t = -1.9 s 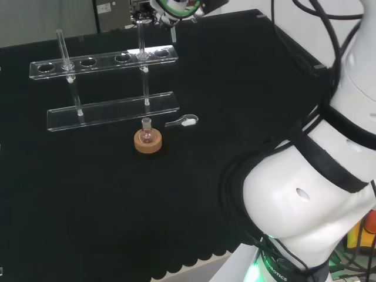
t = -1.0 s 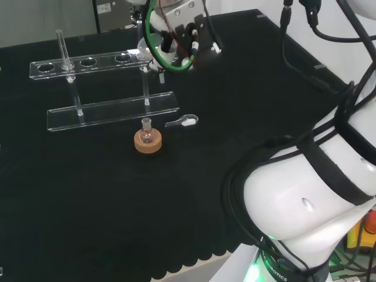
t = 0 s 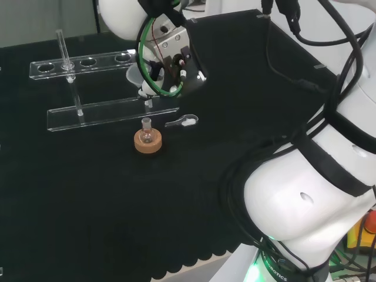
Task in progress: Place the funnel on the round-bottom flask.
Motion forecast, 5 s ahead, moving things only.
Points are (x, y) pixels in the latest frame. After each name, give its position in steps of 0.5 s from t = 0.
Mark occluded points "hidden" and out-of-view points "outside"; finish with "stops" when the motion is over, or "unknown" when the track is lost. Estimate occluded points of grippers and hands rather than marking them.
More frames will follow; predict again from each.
translucent plastic funnel: (143, 81) (140, 88) (139, 91) (138, 94) (137, 95) (139, 97) (141, 97) (141, 98) (141, 99) (135, 92) (131, 90)
robot's hand: (150, 81) (147, 89) (144, 91) (144, 94) (144, 95) (145, 97) (147, 97) (148, 98) (148, 99) (142, 93) (134, 83)

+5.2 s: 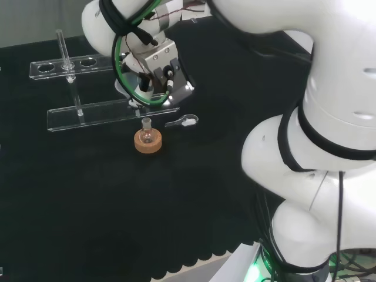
translucent plastic funnel: (131, 90) (146, 96) (135, 88) (133, 85) (137, 87) (142, 89) (144, 93) (145, 94) (147, 95) (149, 95) (152, 98)
robot's hand: (136, 88) (152, 95) (143, 86) (138, 83) (144, 81) (149, 87) (150, 91) (150, 95) (146, 93) (148, 93) (152, 95)

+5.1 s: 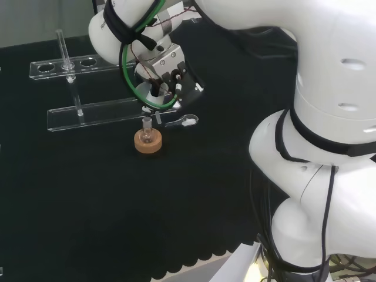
translucent plastic funnel: (153, 98) (142, 95) (142, 94) (142, 94) (141, 94) (140, 95) (140, 97) (140, 99) (142, 102) (144, 107) (145, 108)
robot's hand: (151, 95) (139, 91) (136, 88) (139, 91) (138, 90) (138, 92) (139, 94) (138, 95) (140, 99) (141, 103) (140, 102)

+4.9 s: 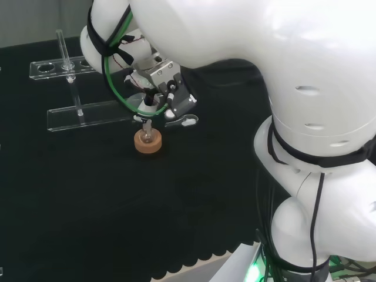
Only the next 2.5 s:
robot's hand: (141, 103) (135, 99) (131, 87) (146, 73) (171, 60) (186, 62)

